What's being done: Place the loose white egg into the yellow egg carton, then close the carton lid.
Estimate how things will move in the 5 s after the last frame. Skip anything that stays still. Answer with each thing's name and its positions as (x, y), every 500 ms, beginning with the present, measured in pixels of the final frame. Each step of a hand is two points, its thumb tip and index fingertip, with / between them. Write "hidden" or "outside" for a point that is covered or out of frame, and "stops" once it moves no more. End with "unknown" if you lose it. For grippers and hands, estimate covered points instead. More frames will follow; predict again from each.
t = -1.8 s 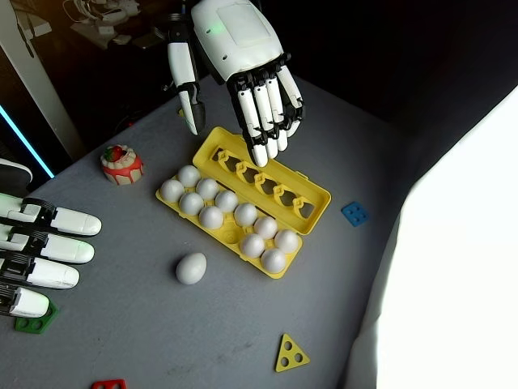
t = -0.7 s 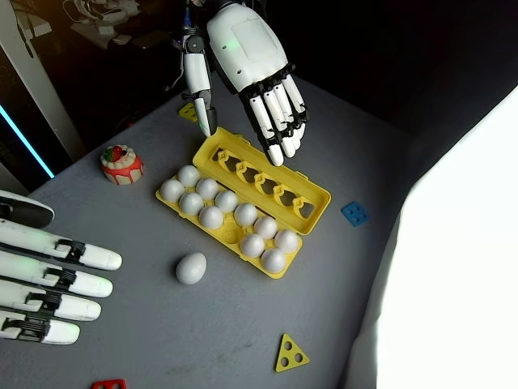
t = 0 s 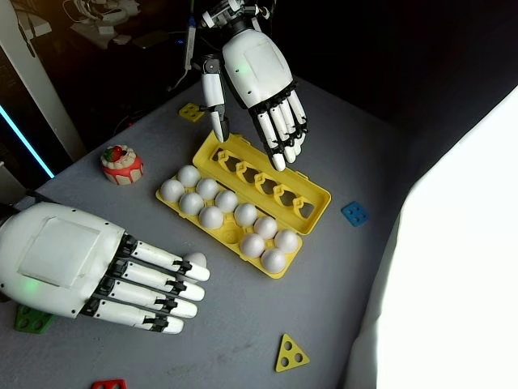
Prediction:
white egg: (191, 268) hidden hidden (191, 268) (191, 268) (193, 264) (195, 261) (197, 257) (211, 235) (224, 217) (228, 216)
left robot hand: (112, 237)/(208, 276) (138, 232)/(228, 271) (155, 235)/(231, 276) (168, 242)/(231, 280) (172, 246)/(227, 281) (178, 244)/(228, 277) (184, 242)/(228, 272) (190, 241)/(228, 267) (205, 218)/(243, 244) (217, 200)/(255, 226) (222, 199)/(259, 227)
right robot hand: (223, 141)/(281, 169) (227, 142)/(285, 169) (238, 136)/(295, 162) (237, 135)/(295, 161) (236, 136)/(295, 163) (238, 135)/(297, 161) (240, 135)/(299, 160) stops

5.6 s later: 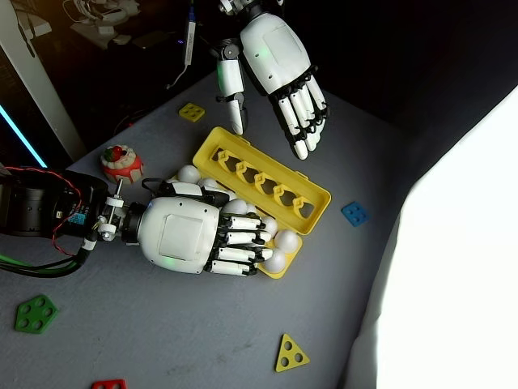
white egg: (234, 215) (232, 226) hidden (231, 231) (231, 231) (231, 231) (231, 231) (231, 231) (224, 238) (217, 243) (217, 243)
yellow egg carton: (244, 203) (244, 203) (244, 203) (244, 203) (244, 203) (244, 203) (244, 203) (244, 203) (241, 209) (234, 218) (226, 227)
left robot hand: (228, 198)/(264, 227) (229, 195)/(271, 228) (230, 177)/(287, 224) (198, 188)/(262, 240) (141, 213)/(205, 278) (106, 242)/(171, 305) (87, 250)/(153, 310) (91, 239)/(157, 296) stops
right robot hand: (242, 134)/(303, 158) (242, 134)/(302, 158) (241, 133)/(302, 157) (277, 125)/(333, 139) (268, 139)/(297, 152) (268, 149)/(290, 162) (265, 158)/(284, 169) (259, 162)/(279, 169) (256, 165)/(280, 176) (233, 165)/(270, 190) (168, 165)/(216, 194)

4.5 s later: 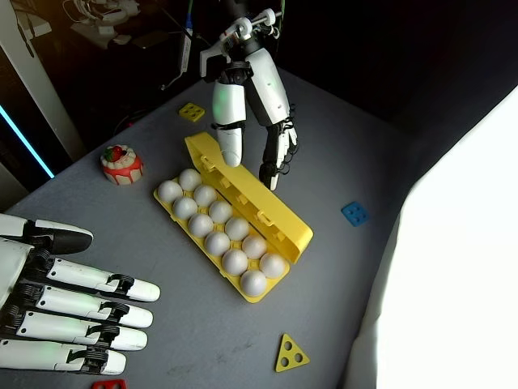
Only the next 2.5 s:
yellow egg carton: (234, 218) (226, 227) (222, 231) stops
left robot hand: (92, 238)/(159, 293) (92, 238)/(159, 293) (92, 238)/(159, 293) (93, 238)/(145, 293) (93, 238)/(132, 292) (94, 237)/(118, 291)
right robot hand: (233, 165)/(270, 190) (168, 165)/(216, 194) (140, 177)/(187, 206) (157, 169)/(200, 195) (175, 162)/(213, 184) (192, 154)/(227, 173)

